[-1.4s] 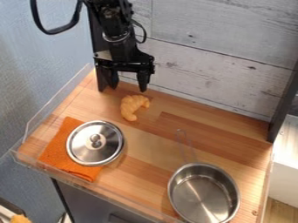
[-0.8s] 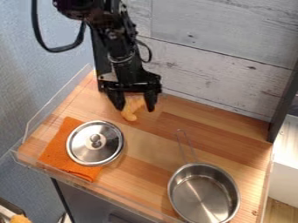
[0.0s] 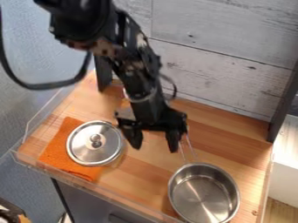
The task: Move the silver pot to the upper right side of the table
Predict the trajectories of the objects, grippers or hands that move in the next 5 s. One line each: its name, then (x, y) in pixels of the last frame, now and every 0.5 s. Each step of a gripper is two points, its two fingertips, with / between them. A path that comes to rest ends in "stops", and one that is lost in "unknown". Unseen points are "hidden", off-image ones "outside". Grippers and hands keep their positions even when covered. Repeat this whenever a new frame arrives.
silver pot with wire handle: (203, 192) (203, 192) (203, 192) (207, 188) (195, 170) (206, 134) (221, 122) (237, 133) (239, 131) (236, 130) (235, 130)
black robot gripper: (137, 149)/(174, 152) (152, 173)/(188, 182) (167, 184)/(195, 196) (170, 185)/(178, 189) (159, 172)/(167, 175) (172, 139)/(180, 140) (189, 130)/(197, 128) (205, 142)/(214, 139) (208, 142)/(217, 139) (198, 141)/(223, 135) (190, 134)/(225, 125)

